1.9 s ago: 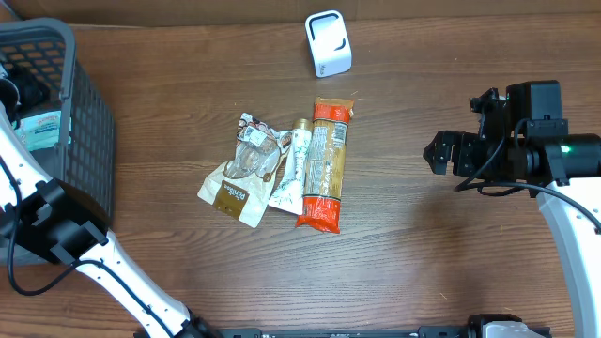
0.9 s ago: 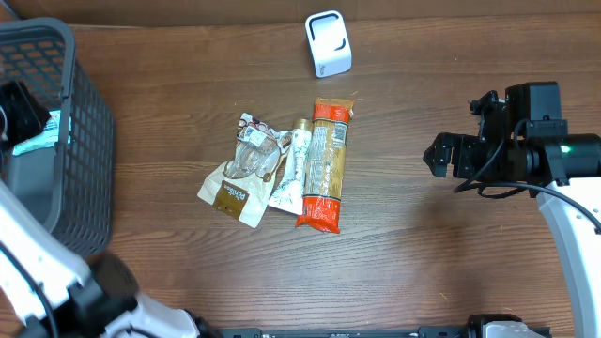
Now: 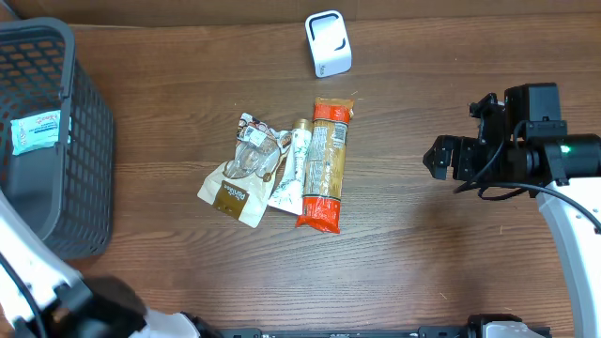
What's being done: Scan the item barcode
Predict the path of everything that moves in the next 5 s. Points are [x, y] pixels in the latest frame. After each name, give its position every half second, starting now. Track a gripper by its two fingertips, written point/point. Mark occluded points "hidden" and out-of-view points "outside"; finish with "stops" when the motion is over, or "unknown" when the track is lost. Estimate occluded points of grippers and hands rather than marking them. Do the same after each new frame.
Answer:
teal wipes packet: [41, 131] [41, 131] hidden hidden hidden [60, 146] [66, 156] stops
left gripper: outside [44, 115]/[23, 94] [50, 118]/[34, 103] [54, 120]/[43, 111] [54, 122]/[43, 112] [54, 136]/[43, 130] [53, 150]/[40, 146] [53, 152]/[41, 149] [53, 153]/[42, 149] [53, 148]/[45, 146] [53, 148]/[45, 146]

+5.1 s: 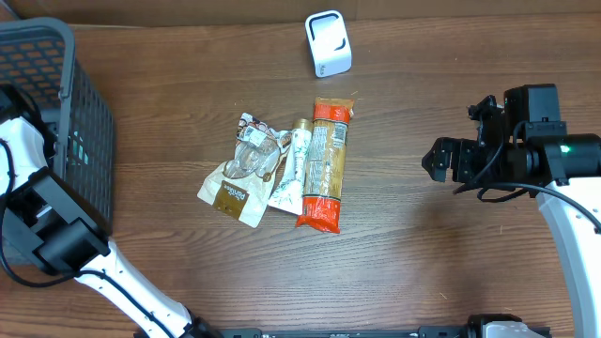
teal wipes packet: [66, 152] [41, 123] [56, 41] [304, 127] [359, 174] [362, 187] [362, 187] [362, 187] [362, 187] [362, 189] [375, 195]
left gripper: [53, 148]/[45, 146] [39, 127]/[34, 119] [64, 54]/[56, 43] [307, 125]/[301, 117] [363, 166]/[340, 163] [330, 131]/[296, 121] [264, 80]/[253, 54] [236, 92]/[229, 58] stops
right gripper: [423, 161]/[436, 180] [423, 161]/[436, 178] [423, 160]/[436, 178] [423, 160]/[436, 178] [423, 160]/[436, 178] [409, 163]/[425, 178] [379, 172]/[406, 181] [361, 182]/[396, 190] [356, 186]/[383, 194] [365, 193]/[373, 196] [380, 196]/[388, 199]

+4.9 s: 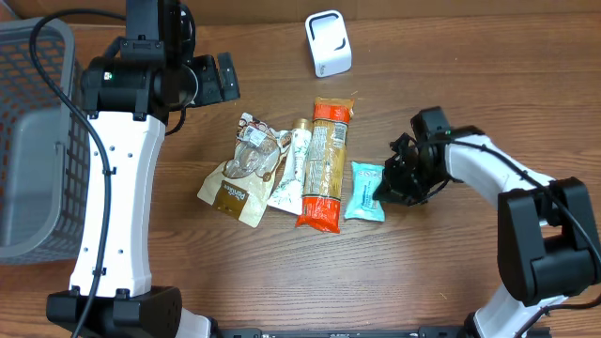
teal wipes packet: [366, 192] [411, 208] [408, 212] [390, 208] [371, 205] [369, 207] [358, 209] [401, 209] [427, 210] [424, 210] [417, 206]
right gripper: [374, 195]/[381, 198] [406, 197]/[417, 201] [398, 216]/[409, 216] [383, 199]/[399, 200] [367, 181]/[389, 183] [355, 189]/[383, 193] [357, 193]/[367, 195] [391, 193]/[401, 192] [404, 195]/[419, 191] [397, 184]/[418, 187] [398, 158]/[425, 176]

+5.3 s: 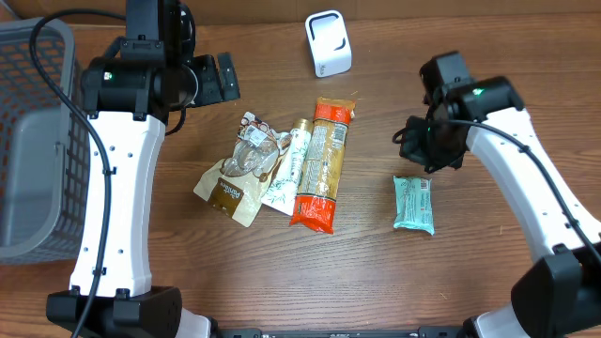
teal wipes packet: [413, 204] [413, 204] [413, 204] [416, 205] [412, 208] [404, 208] [401, 207] [399, 206] [390, 199] [375, 193] [368, 189]
right gripper: [398, 143]/[428, 169] [400, 176]/[426, 194] [402, 190]/[424, 207] [395, 189]/[422, 208] [377, 191]/[395, 210] [365, 169]/[373, 188] [397, 183]/[422, 204] [411, 203]/[439, 220] [400, 192]/[421, 206] [388, 187]/[404, 196] [383, 190]/[393, 194]

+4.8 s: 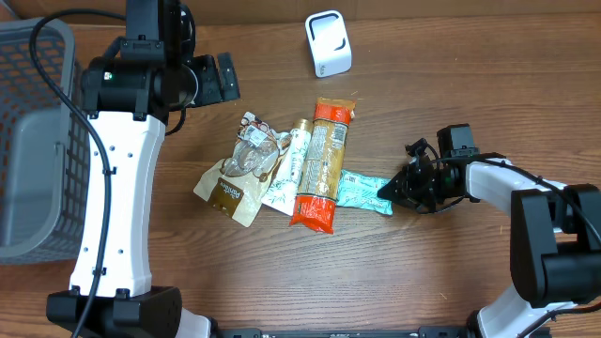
teal wipes packet: [363, 192] [376, 184] [360, 157] [356, 104] [361, 48] hidden [331, 21] [334, 21] [339, 20] [358, 13] [465, 64]
right gripper: [378, 193]/[390, 198] [391, 184]/[398, 188] [375, 155]/[381, 159] [368, 103]/[372, 110] [363, 46]/[366, 53] [339, 23]/[345, 25] [327, 17]/[335, 17] [329, 19]/[337, 19] [338, 20]/[345, 22] [374, 22]/[378, 32] [484, 71]/[489, 78]

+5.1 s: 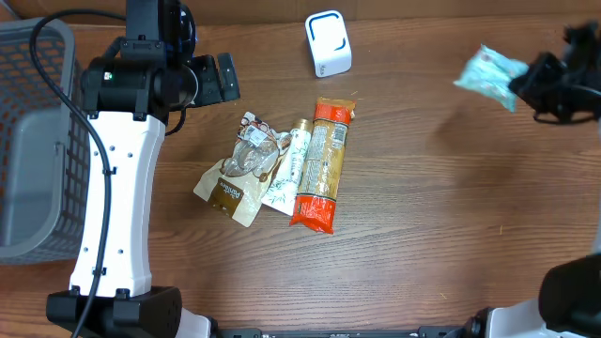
teal wipes packet: [491, 77] [500, 134] [499, 141] stops
orange spaghetti pack: [323, 165] [323, 165] [323, 165] [323, 165] [323, 165] [323, 165] [323, 165] [352, 158] [381, 150] [397, 150] [397, 150]
right gripper: [510, 84]/[515, 89] [509, 141]/[515, 147] [492, 144]/[518, 182] [414, 148]/[439, 174] [335, 153]/[361, 165] [301, 169]/[337, 180] [284, 194]/[321, 200] [337, 180]/[370, 189] [391, 165]/[419, 177] [406, 135]/[438, 154] [357, 118]/[389, 141]

